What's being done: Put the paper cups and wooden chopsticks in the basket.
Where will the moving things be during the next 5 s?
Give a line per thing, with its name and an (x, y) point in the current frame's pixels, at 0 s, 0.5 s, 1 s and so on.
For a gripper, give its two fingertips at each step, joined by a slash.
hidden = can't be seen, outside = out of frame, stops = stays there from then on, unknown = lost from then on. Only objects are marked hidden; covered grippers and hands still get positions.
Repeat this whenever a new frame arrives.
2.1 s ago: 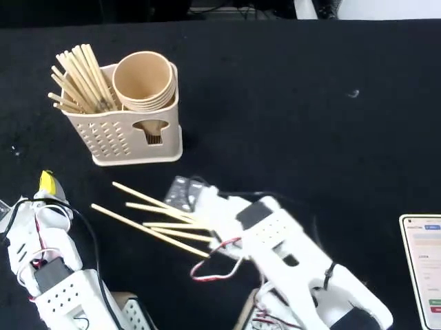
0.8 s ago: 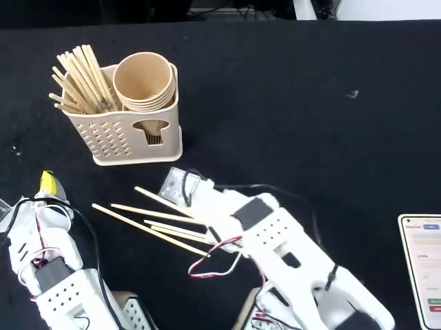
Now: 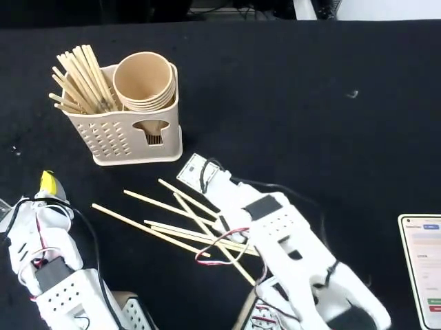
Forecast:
wooden chopstick: (180, 212) (177, 213) (174, 214) (174, 214) (175, 212) (175, 211) (175, 211) (175, 211) (175, 212) (175, 214) (168, 188)
wooden chopstick: (209, 212) (207, 216) (205, 217) (208, 219) (209, 222) (206, 219) (203, 218) (203, 221) (202, 223) (201, 227) (192, 202)
wooden chopstick: (215, 239) (213, 242) (212, 244) (213, 242) (212, 245) (209, 250) stops
right gripper: (220, 230)/(233, 214) (212, 227)/(221, 214) (207, 223)/(214, 214) (211, 229)/(220, 217) (210, 235)/(221, 219) (207, 232)/(217, 215) (201, 229)/(213, 210) (191, 228)/(204, 209) (188, 228)/(200, 212) (188, 227)/(196, 218) (182, 207)/(189, 199)

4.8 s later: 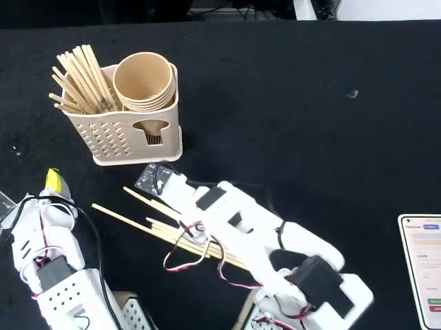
wooden chopstick: (210, 248) (210, 249) (210, 250) (209, 250) (209, 250) (209, 250) (209, 250) (209, 250) (205, 249) (206, 254) (209, 258)
wooden chopstick: (176, 217) (157, 144) (138, 71) (104, 40) (60, 37) (74, 65) (85, 87) stops
wooden chopstick: (202, 230) (177, 160) (151, 91) (112, 57) (63, 47) (77, 70) (88, 88) stops
wooden chopstick: (208, 252) (208, 253) (208, 254) (208, 254) (208, 254) (208, 254) (208, 254) (208, 254) (208, 255) (206, 259) (204, 261)
right gripper: (191, 229)/(196, 222) (170, 173)/(179, 164) (148, 117)/(161, 106) (107, 75)/(119, 64) (51, 41)/(61, 32) (77, 76)/(90, 65) (108, 123)/(123, 109) (164, 213)/(177, 196) (182, 245)/(192, 231) (183, 238)/(193, 224) (189, 246)/(199, 232)

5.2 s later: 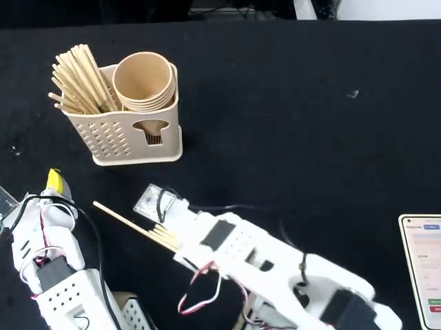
wooden chopstick: (210, 255) (210, 253) (212, 245) (178, 195) (118, 118) (67, 60) (71, 75) (84, 90) stops
wooden chopstick: (209, 258) (209, 257) (210, 249) (175, 197) (113, 121) (61, 62) (66, 79) (81, 94) stops
right gripper: (191, 253)/(201, 240) (184, 245)/(190, 237) (187, 233)/(193, 226) (155, 186)/(163, 177) (99, 117)/(110, 107) (50, 62)/(63, 50) (49, 71)/(67, 55) (84, 113)/(107, 92) (166, 224)/(180, 207) (175, 254)/(186, 240) (174, 247)/(182, 237)

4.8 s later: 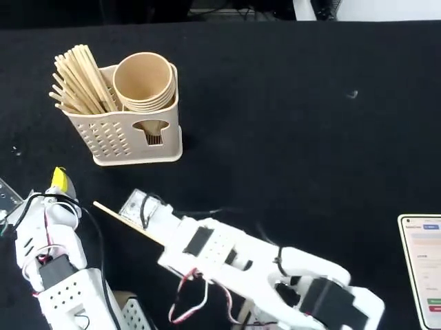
wooden chopstick: (150, 234) (156, 225) (170, 210) (169, 214) (169, 214) (169, 214) (168, 215) (166, 216) (167, 215) (168, 212) (149, 185)
wooden chopstick: (203, 262) (205, 253) (206, 246) (189, 234) (189, 229) (189, 224) (187, 220) (185, 219) hidden (179, 216) (164, 194)
right gripper: (174, 252)/(183, 241) (175, 239)/(181, 231) (183, 231)/(189, 223) (164, 228)/(176, 210) (167, 226)/(179, 209) (169, 224)/(182, 208) (170, 221)/(182, 207) (166, 223)/(177, 209) (166, 224)/(175, 210) (164, 212)/(170, 205) (156, 198)/(163, 189)

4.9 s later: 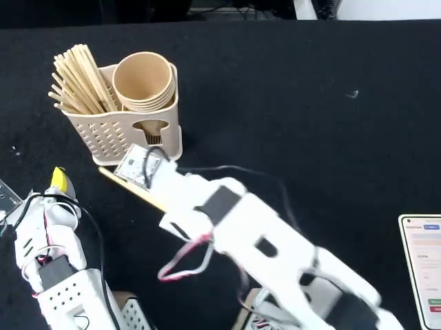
wooden chopstick: (160, 206) (105, 98) (31, 107) (12, 120) (12, 120) (12, 120) (12, 120) (12, 120) hidden hidden hidden
wooden chopstick: (176, 215) (113, 107) (6, 77) hidden hidden hidden hidden hidden hidden hidden hidden
left gripper: (53, 172)/(58, 168) (53, 172)/(58, 168) (53, 172)/(58, 168) (50, 172)/(54, 168) (32, 172)/(38, 168) (15, 164)/(24, 156) (0, 133)/(19, 117) (2, 130)/(26, 114) (2, 127)/(16, 117) (1, 125)/(10, 118) outside
right gripper: (165, 212)/(171, 205) (123, 140)/(133, 126) (54, 63)/(60, 58) (68, 72)/(75, 67) (142, 166)/(151, 160) (162, 220)/(169, 214) (165, 224)/(171, 219) stops

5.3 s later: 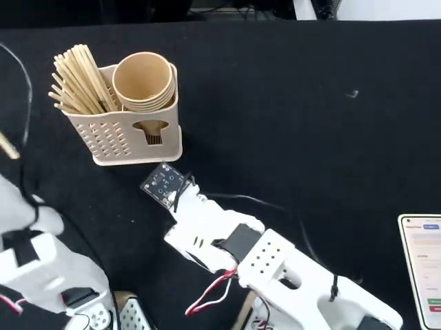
wooden chopstick: hidden hidden hidden (13, 36) (34, 19) (72, 71) (82, 89) (83, 93) stops
left gripper: outside outside outside (3, 30)/(14, 24) (23, 11)/(33, 7) (48, 33)/(70, 24) (47, 106)/(63, 101) (47, 177)/(54, 176) (73, 195)/(80, 193) (83, 214)/(90, 213) (87, 214)/(95, 213)
right gripper: (165, 225)/(172, 220) (166, 225)/(172, 220) (166, 225)/(172, 220) (166, 225)/(172, 220) (166, 225)/(172, 220) (166, 225)/(172, 220) (182, 202)/(188, 197) (207, 183)/(215, 178) (248, 198)/(256, 195) (250, 222)/(258, 219) (250, 222)/(258, 219)

